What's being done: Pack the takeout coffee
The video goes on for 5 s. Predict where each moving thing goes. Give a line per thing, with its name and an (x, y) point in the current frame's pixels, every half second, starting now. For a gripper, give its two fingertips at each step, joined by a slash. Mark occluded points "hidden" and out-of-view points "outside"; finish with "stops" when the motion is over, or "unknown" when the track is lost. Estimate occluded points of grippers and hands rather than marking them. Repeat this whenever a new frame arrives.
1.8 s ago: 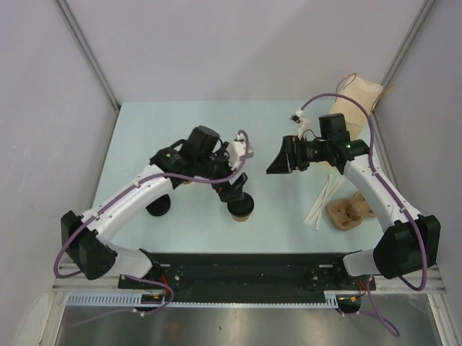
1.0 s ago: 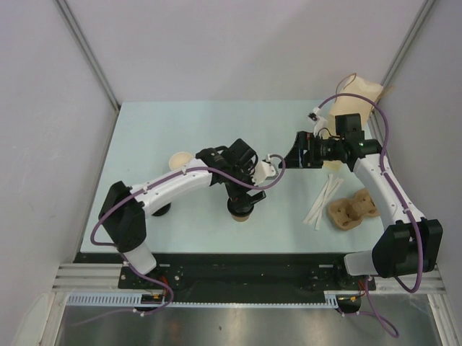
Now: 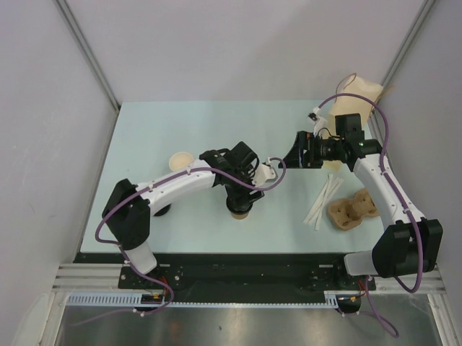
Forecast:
brown coffee cup with black lid: (240, 205) (222, 171) (212, 167) stops
robot's left gripper: (240, 192)/(246, 209) (218, 155)/(228, 169) (207, 154)/(220, 163) (205, 154)/(222, 163) (206, 134)/(225, 146) (203, 146)/(219, 163) (209, 163)/(221, 184) (212, 168)/(223, 188) (213, 175)/(224, 193) (211, 181)/(221, 199) (214, 188)/(221, 210)
robot's right gripper: (279, 165)/(293, 166) (279, 165)/(292, 165) (279, 165)/(292, 165) (279, 164)/(292, 164) (303, 130)/(321, 123) (335, 113)/(359, 101) (347, 180)/(357, 168) (358, 198)/(365, 195) (366, 204)/(374, 202) (378, 202)/(387, 205) (370, 204)/(379, 204)

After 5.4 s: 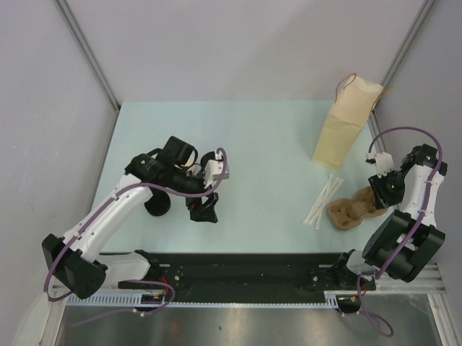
robot's left gripper: (215, 198)/(218, 220) (214, 200)/(217, 222) (216, 200)/(218, 222) (217, 200)/(219, 221) (217, 200)/(219, 221) (217, 200)/(219, 221) (220, 194)/(222, 216) (221, 193)/(223, 215) (221, 193)/(223, 215) (223, 190)/(225, 212) (230, 179)/(234, 200)
robot's right gripper: (377, 207)/(384, 204) (370, 210)/(374, 206) (368, 217)/(371, 213) (368, 217)/(371, 214) (368, 215)/(370, 212) (372, 212)/(372, 212) (372, 214)/(373, 211) (370, 213)/(372, 211) (369, 213)/(370, 213) (372, 210)/(372, 210) (374, 208)/(374, 208)

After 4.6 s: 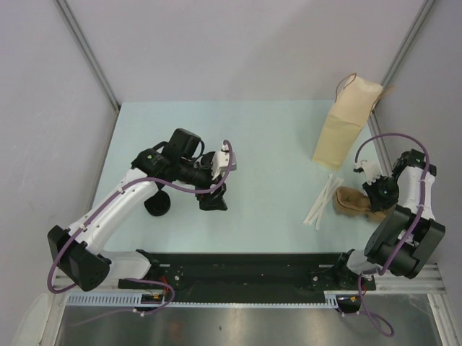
robot's left gripper: (225, 186)/(228, 208) (231, 177)/(235, 199) stops
robot's right gripper: (373, 210)/(373, 210) (375, 206)/(375, 206) (374, 209)/(376, 207) (377, 209)/(379, 207) (377, 209)/(379, 207) (376, 209)/(379, 207) (378, 204)/(380, 203) (376, 206)/(379, 205) stops

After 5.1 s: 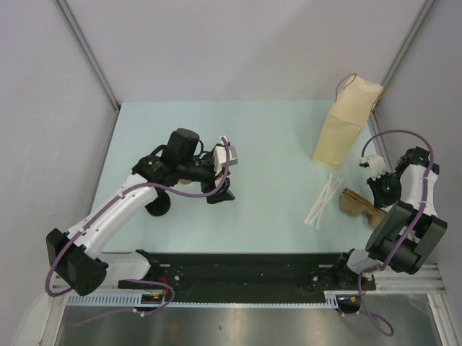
robot's left gripper: (230, 175)/(235, 198) (230, 175)/(235, 198) (250, 181)/(252, 208) (309, 184)/(304, 211) (348, 182)/(344, 203) (350, 189)/(347, 206) (355, 186)/(351, 202) (355, 187)/(351, 202) (352, 192)/(348, 207) (351, 193)/(346, 210) (352, 196)/(347, 212)
robot's right gripper: (377, 206)/(377, 206) (383, 198)/(383, 198) (376, 201)/(376, 201) stops

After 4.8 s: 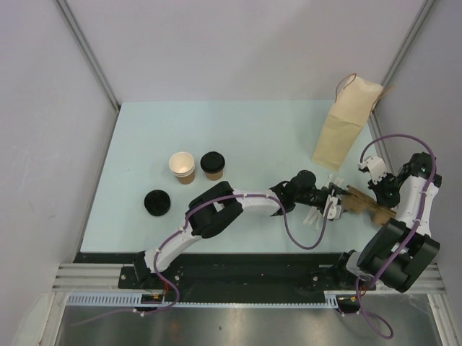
brown pulp cup carrier: (370, 205) (369, 204) (369, 203) (371, 202) (372, 201) (372, 202) (371, 204) (374, 201) (377, 190) (376, 188) (346, 193)
brown pulp cup carrier: (368, 207) (368, 206) (368, 205) (370, 204) (371, 204) (371, 205) (370, 207) (370, 208) (367, 213) (364, 219) (364, 221)
robot's left gripper: (352, 196)/(348, 212) (354, 193)/(349, 211) (356, 192)/(351, 208) (354, 194)/(349, 208) (353, 198)/(349, 207) (353, 197)/(349, 206) (353, 194)/(350, 202) (351, 201)/(351, 201) (346, 208)/(345, 211) (337, 200)/(329, 218) (299, 174)/(297, 200)
robot's right gripper: (379, 202)/(379, 202) (378, 201)/(378, 201) (378, 200)/(378, 200) (380, 196)/(380, 196) (379, 196)/(379, 196) (378, 197)/(378, 197) (376, 200)/(376, 200) (376, 199)/(376, 199) (383, 186)/(383, 186) (383, 184)/(383, 184) (355, 188)/(355, 188)

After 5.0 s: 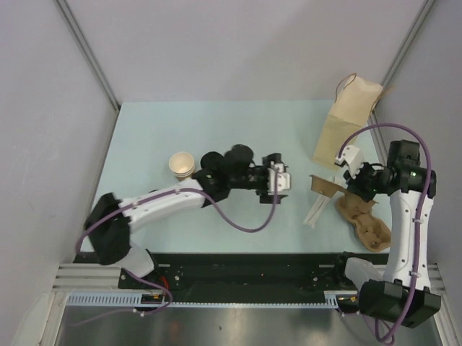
brown pulp cup carrier: (343, 193) (296, 208) (284, 208) (282, 209) (268, 203) (205, 156) (147, 122) hidden (135, 173) stops
robot's left gripper: (289, 169)/(289, 196) (248, 171)/(251, 200) (253, 187)/(254, 212) (259, 209)/(258, 216) (255, 212)/(255, 212) (199, 154)/(199, 154) (134, 151)/(134, 151) (140, 177)/(140, 177) (143, 176)/(164, 185) (146, 150)/(167, 161) (150, 153)/(170, 161)
robot's right gripper: (349, 189)/(349, 189) (304, 201)/(304, 201) (290, 201)/(290, 201) (288, 202)/(288, 202) (286, 204)/(287, 197) (298, 174)/(317, 145) (313, 160)/(339, 140) (325, 143)/(355, 127) (330, 128)/(356, 112) (338, 139)/(355, 124) (341, 130)/(342, 128)

